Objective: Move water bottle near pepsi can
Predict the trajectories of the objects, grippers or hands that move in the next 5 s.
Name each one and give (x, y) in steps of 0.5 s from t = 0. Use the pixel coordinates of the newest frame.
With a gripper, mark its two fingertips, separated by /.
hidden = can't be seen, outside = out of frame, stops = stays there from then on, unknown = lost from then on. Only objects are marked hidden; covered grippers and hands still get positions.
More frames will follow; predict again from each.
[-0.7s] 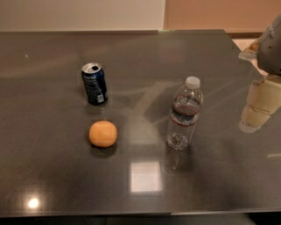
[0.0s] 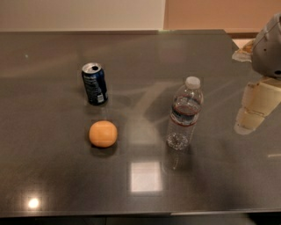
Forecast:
clear plastic water bottle: (184, 114) (184, 114) (184, 114) (184, 114) (184, 114) (184, 114) (182, 115) (178, 111) (166, 95) (149, 80) (133, 74)
robot gripper: (233, 58)/(240, 132) (220, 62)/(229, 136) (206, 67)/(219, 141) (198, 70)/(207, 138) (193, 74)/(198, 138) (185, 81)/(191, 139) (180, 92)/(181, 129) (175, 95)/(172, 116) (163, 81)/(159, 100) (146, 67)/(142, 84) (130, 61)/(126, 76)

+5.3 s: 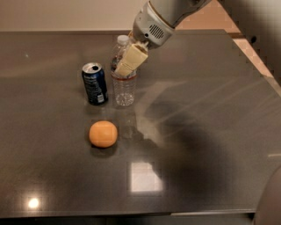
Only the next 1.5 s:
clear plastic water bottle: (124, 71) (119, 72) (117, 74) (116, 75)
robot gripper: (120, 58)/(116, 73) (115, 59)/(111, 74) (112, 62)/(109, 76) (112, 63)/(108, 78)

